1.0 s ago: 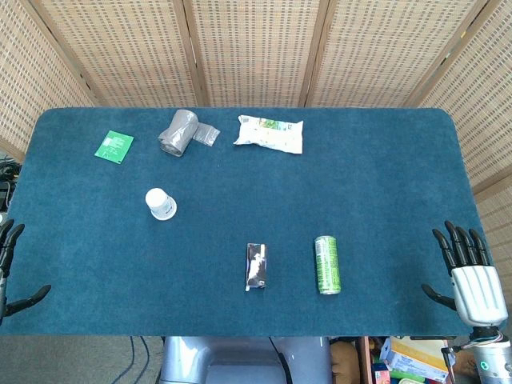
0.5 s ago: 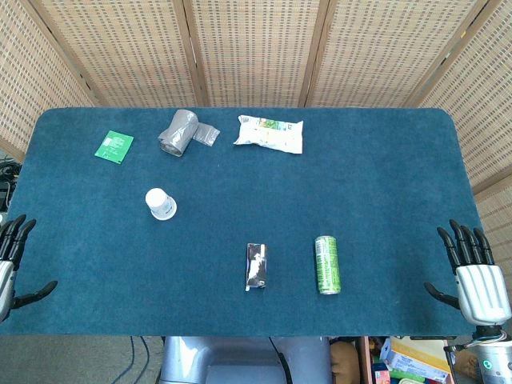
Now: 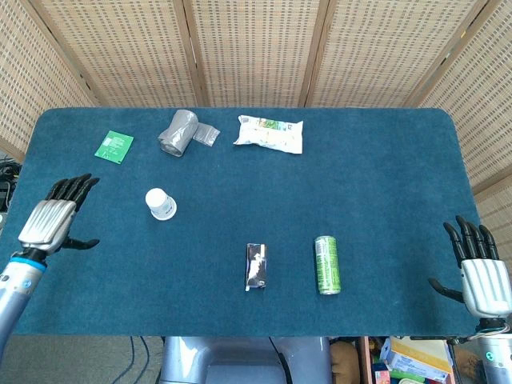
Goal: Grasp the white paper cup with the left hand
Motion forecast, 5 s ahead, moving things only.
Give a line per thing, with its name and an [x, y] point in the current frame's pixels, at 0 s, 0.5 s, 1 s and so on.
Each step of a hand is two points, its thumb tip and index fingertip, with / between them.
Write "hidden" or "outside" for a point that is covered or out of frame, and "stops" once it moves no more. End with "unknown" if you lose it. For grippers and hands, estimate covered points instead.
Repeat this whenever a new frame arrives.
white paper cup: [161, 204] [161, 204] [161, 204] [161, 204] [161, 204] [161, 204] [160, 202] [160, 195] [165, 185] [185, 197] [192, 204]
left robot hand: [99, 241]/[99, 178] [142, 214]/[146, 171] [147, 215]/[150, 179] [151, 214]/[154, 182] [153, 212]/[154, 186] [153, 209]/[154, 188] [153, 207]/[154, 186] [151, 201]/[152, 180] [155, 192]/[156, 169] [175, 202]/[177, 181] [182, 207]/[185, 176]

